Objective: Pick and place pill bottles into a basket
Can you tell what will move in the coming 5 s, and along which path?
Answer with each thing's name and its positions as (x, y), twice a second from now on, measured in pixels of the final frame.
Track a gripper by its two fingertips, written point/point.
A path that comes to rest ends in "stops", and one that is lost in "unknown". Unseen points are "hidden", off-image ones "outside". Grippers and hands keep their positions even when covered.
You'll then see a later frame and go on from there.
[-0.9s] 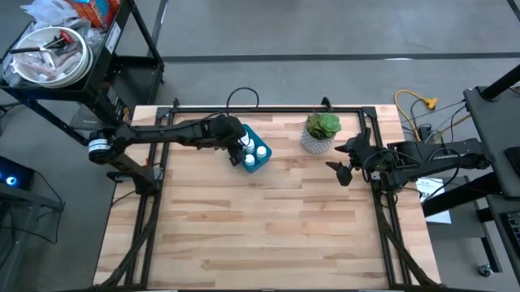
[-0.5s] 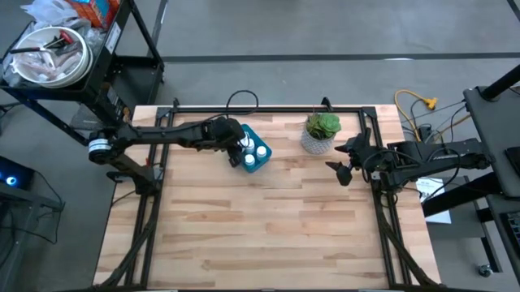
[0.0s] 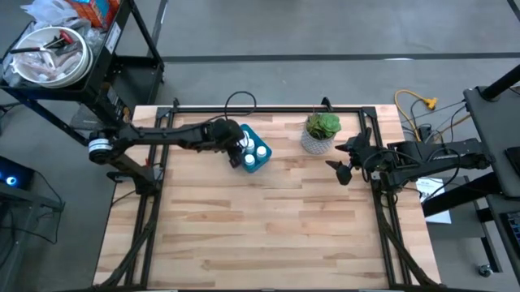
robot's left gripper: (238, 141)/(242, 147) (240, 145)/(243, 151) (240, 144)/(244, 150) (239, 144)/(243, 151) (241, 145)/(245, 152) (242, 142)/(246, 151) (233, 131)/(238, 139) (224, 142)/(224, 143) (218, 148)/(218, 148) (217, 157)/(217, 157) (219, 155)/(219, 155)
robot's right gripper: (326, 162)/(335, 149) (326, 161)/(335, 149) (326, 161)/(335, 149) (326, 161)/(335, 149) (326, 161)/(335, 149) (326, 162)/(335, 149) (341, 152)/(345, 139) (367, 147)/(367, 143) (366, 151)/(366, 151) (340, 161)/(340, 161) (332, 162)/(332, 162)

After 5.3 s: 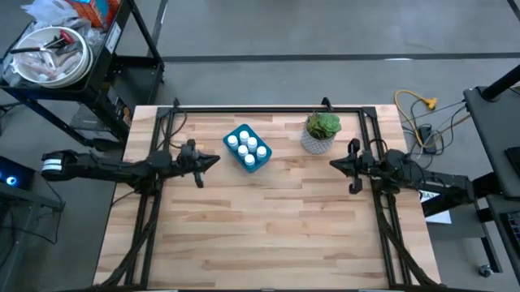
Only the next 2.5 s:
robot's left gripper: (220, 157)/(220, 157) (222, 166)/(222, 166) (219, 173)/(219, 173) (222, 173)/(222, 173) (227, 172)/(227, 172) (227, 173)/(227, 173)

